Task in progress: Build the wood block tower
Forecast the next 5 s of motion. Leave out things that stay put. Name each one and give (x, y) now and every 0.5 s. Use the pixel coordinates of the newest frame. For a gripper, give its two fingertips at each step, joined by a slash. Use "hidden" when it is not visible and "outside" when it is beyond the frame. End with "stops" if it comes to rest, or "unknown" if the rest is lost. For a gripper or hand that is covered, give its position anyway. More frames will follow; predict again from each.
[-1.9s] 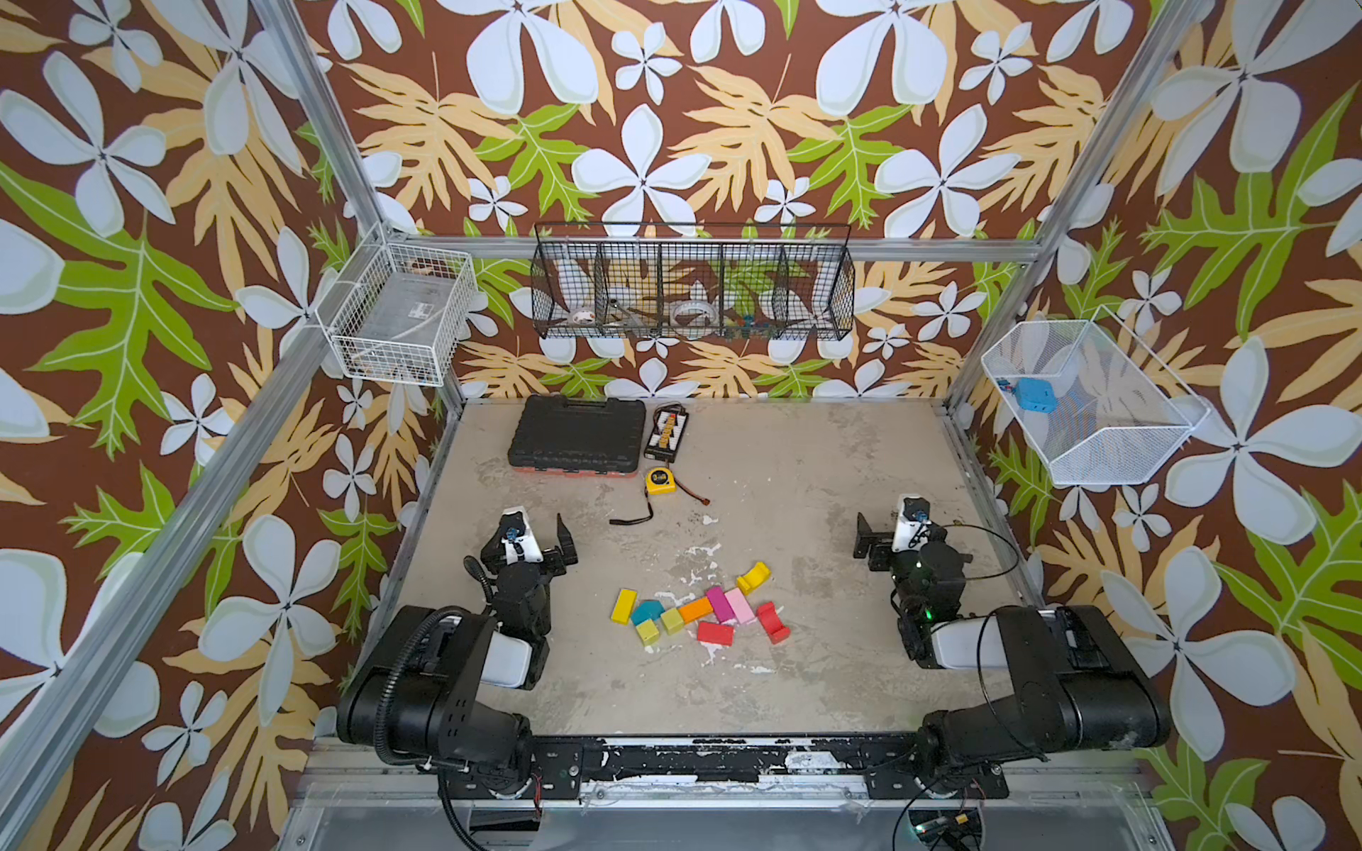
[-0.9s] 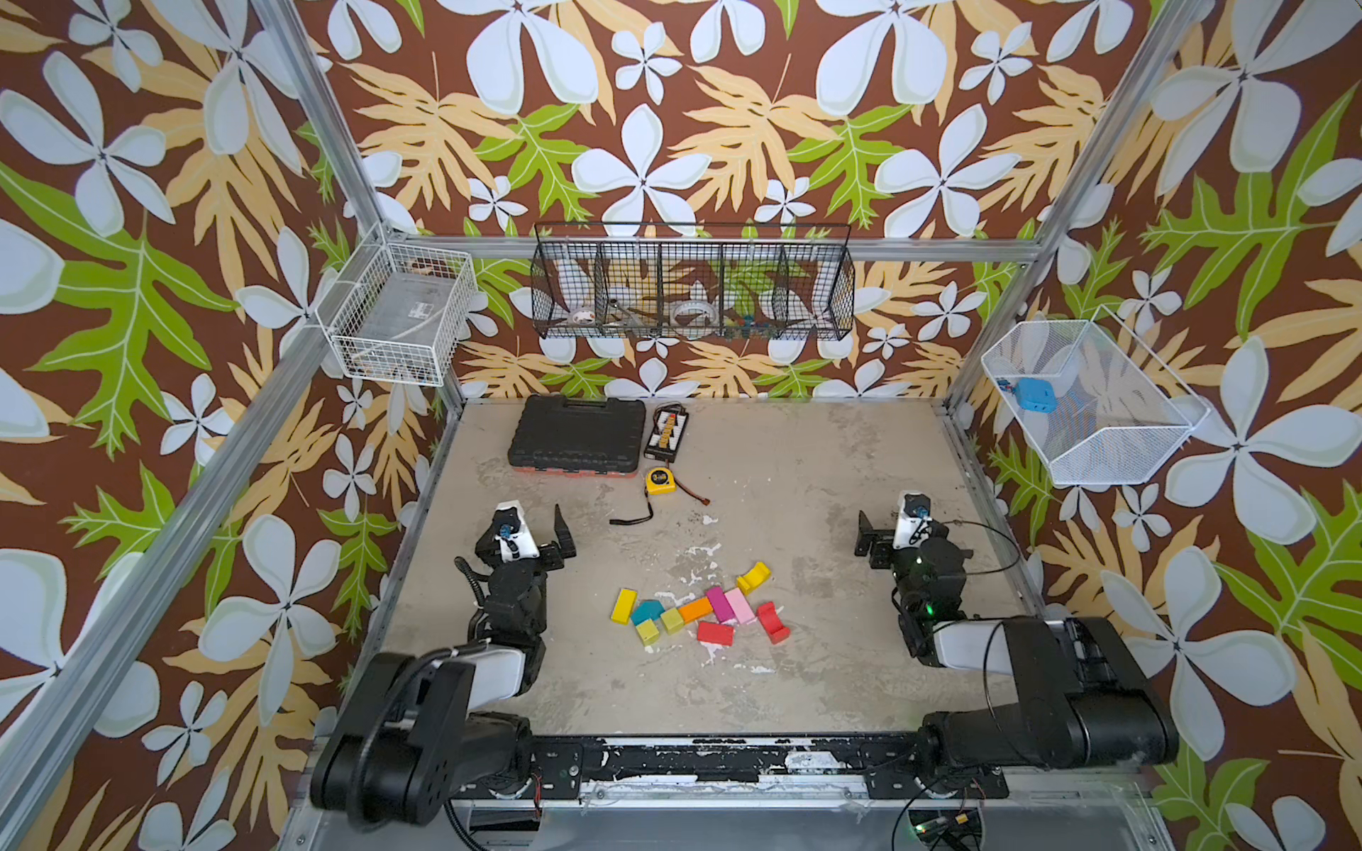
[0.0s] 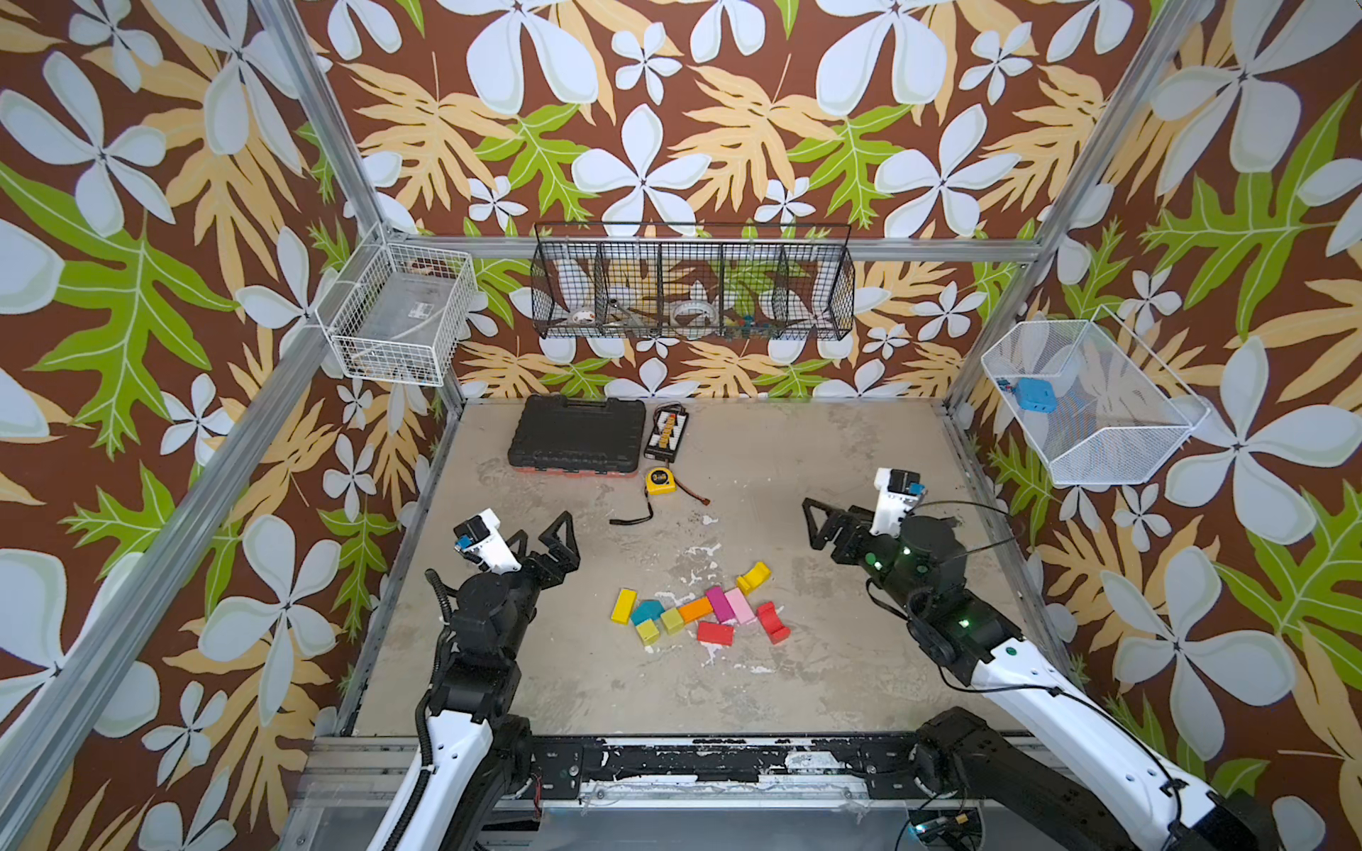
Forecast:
robot's left gripper: (521, 532)/(565, 514) (501, 562)/(546, 529) (524, 553)/(571, 529) stops
robot's right gripper: (805, 502)/(848, 509) (766, 578)/(806, 581) (795, 605)/(826, 613) (773, 618)/(803, 623) (775, 619)/(804, 623) (746, 600)/(774, 599) (734, 611)/(758, 606) (732, 616)/(756, 610) (730, 610)/(755, 605) (727, 608)/(742, 604) (742, 566)/(757, 564)

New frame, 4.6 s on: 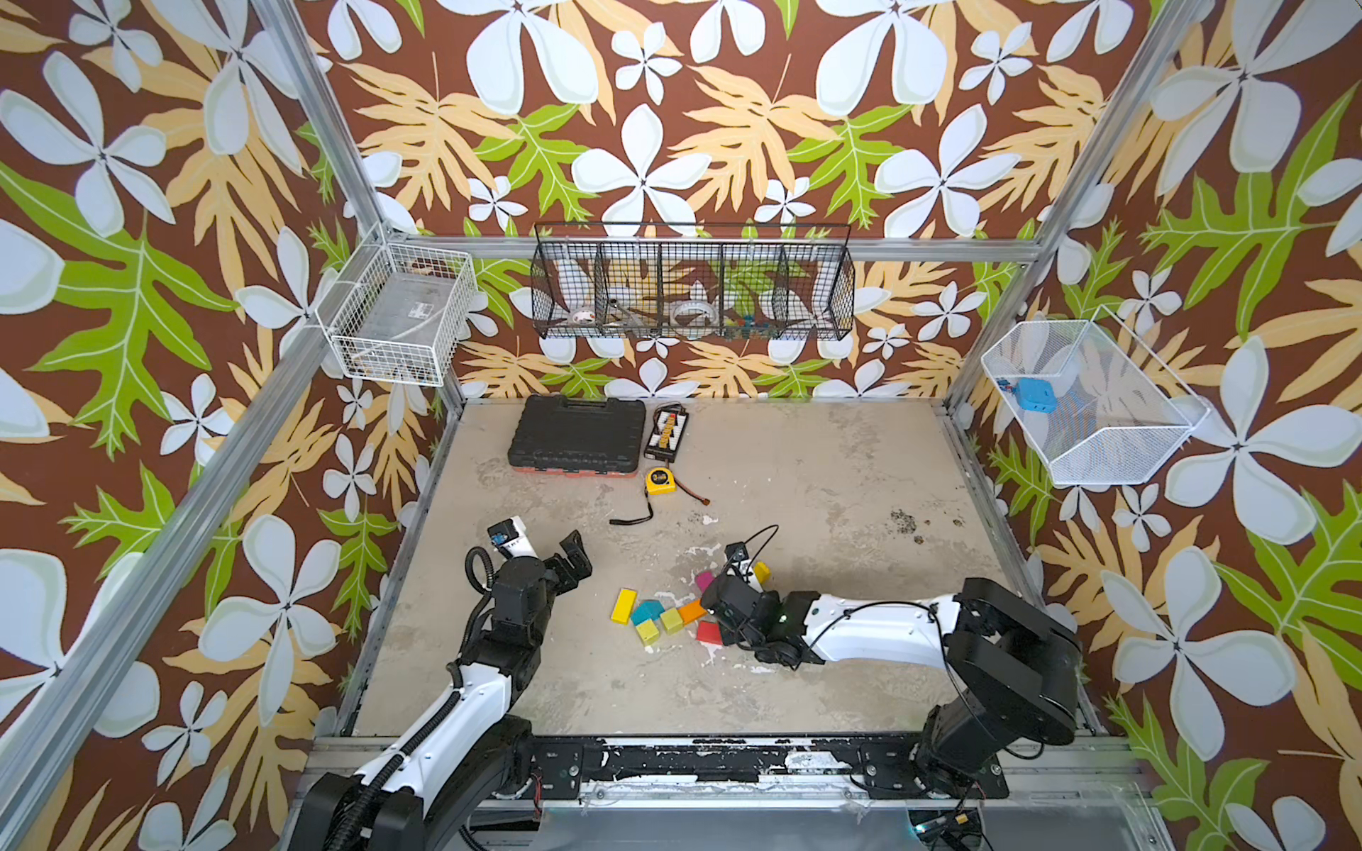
robot's left gripper: (527, 555)/(575, 534) (527, 554)/(575, 533) (528, 554)/(575, 533) (528, 554)/(576, 533) (528, 554)/(576, 534) (528, 554)/(576, 533) (554, 548)/(595, 522) (554, 547)/(594, 515) (557, 563)/(598, 529) (556, 559)/(597, 526) (543, 541)/(591, 513)
robot's right gripper: (728, 605)/(743, 601) (753, 550)/(768, 549) (784, 516)/(798, 517) (787, 534)/(800, 533) (782, 533)/(802, 533) (779, 528)/(810, 529) (714, 571)/(744, 564) (685, 585)/(709, 577) (698, 587)/(721, 579) stops

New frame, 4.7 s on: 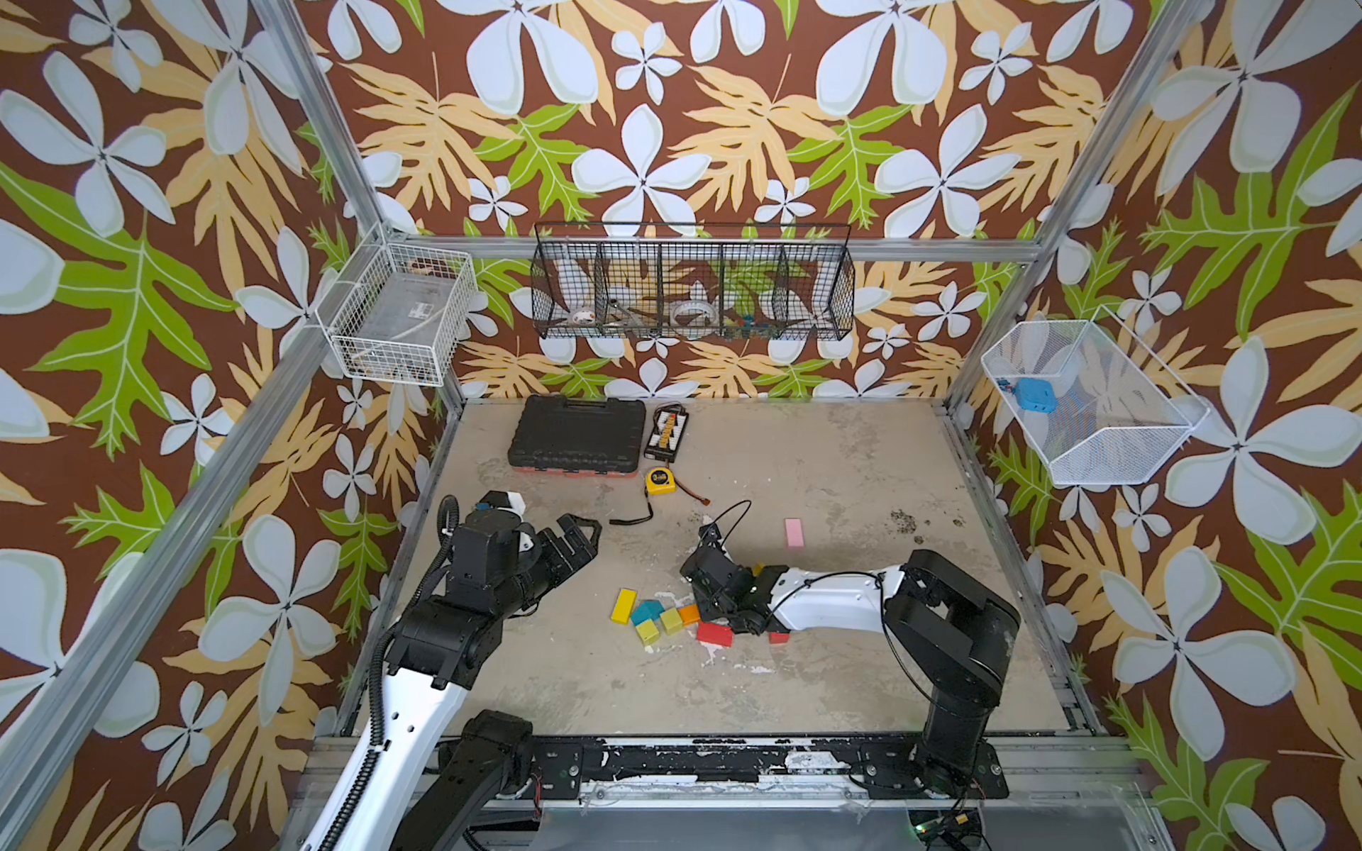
robot's left gripper: (557, 559)/(598, 525) (544, 531)/(599, 520) (550, 547)/(605, 545) stops
robot's right gripper: (705, 587)/(721, 582) (704, 571)/(718, 567) (722, 510)/(736, 508) (743, 519)/(756, 517) (759, 529)/(772, 528) (761, 534)/(774, 533) (763, 533)/(778, 532) (762, 531)/(782, 529) (763, 526)/(802, 525) stops

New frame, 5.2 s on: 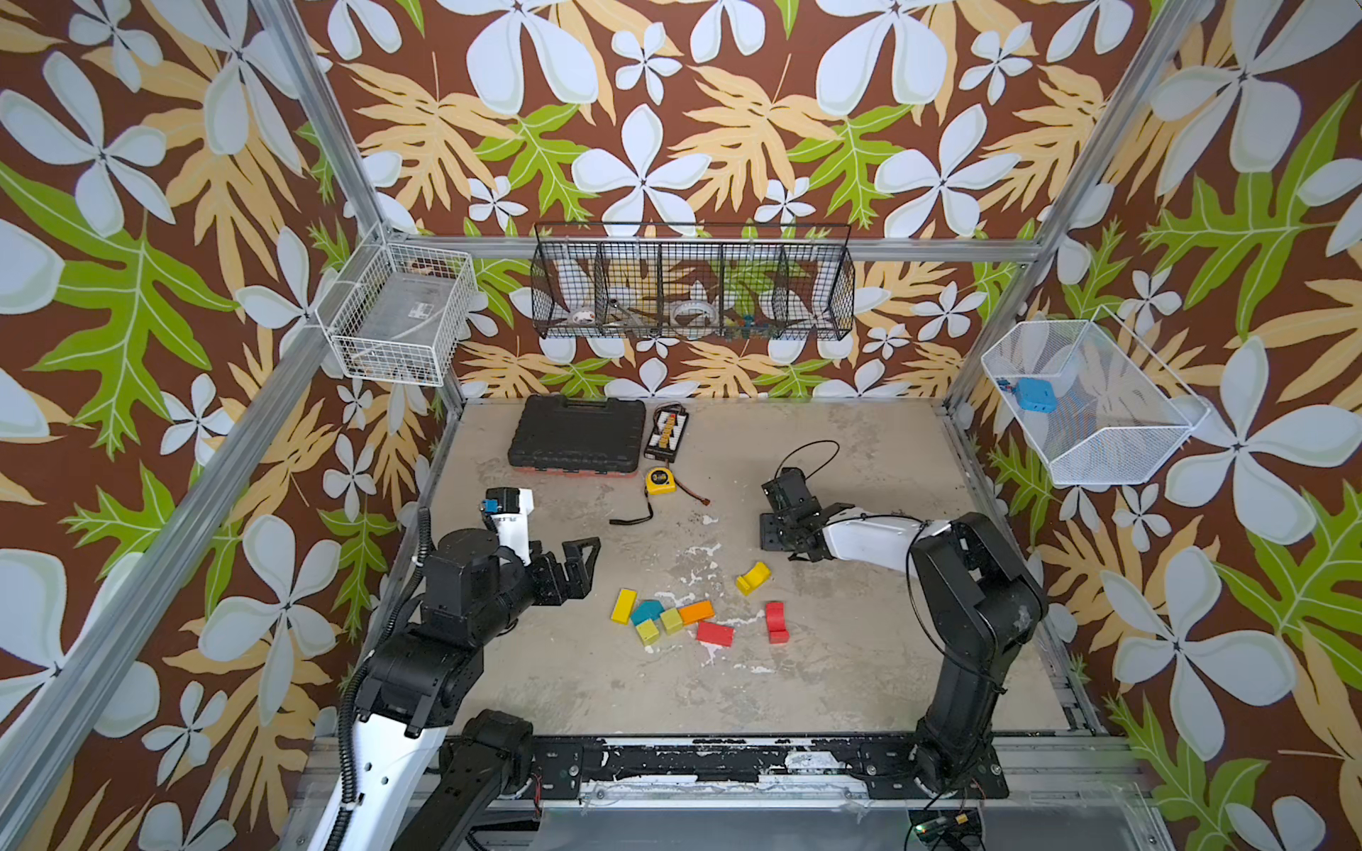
robot's right gripper: (766, 531)/(796, 531) (765, 529)/(803, 529) (759, 537)/(798, 538) (739, 574)/(774, 572) (746, 593)/(782, 590) (734, 578)/(775, 574) (751, 573)/(791, 572) (735, 584)/(773, 579) (713, 592)/(749, 586) (711, 589)/(750, 583) (728, 588)/(766, 584)

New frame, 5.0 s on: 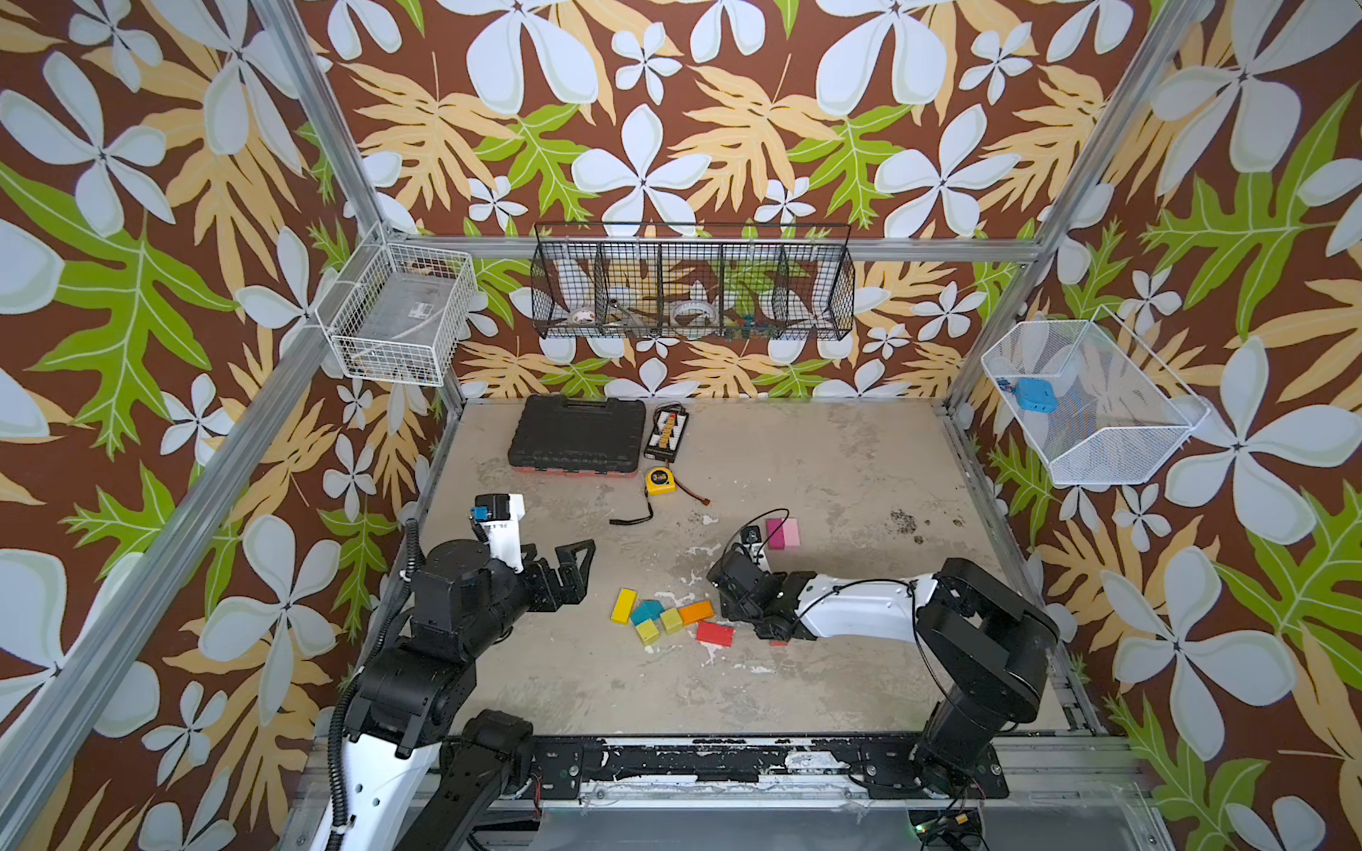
robot's left gripper: (537, 547)/(593, 544) (537, 547)/(593, 544) (561, 552)/(615, 554) (563, 553)/(617, 555) (577, 557)/(630, 562) stops
robot's right gripper: (728, 588)/(766, 584) (725, 583)/(759, 579) (732, 576)/(762, 574) (742, 549)/(772, 548) (770, 508)/(800, 511) (774, 510)/(804, 512) (769, 513)/(797, 515) stops

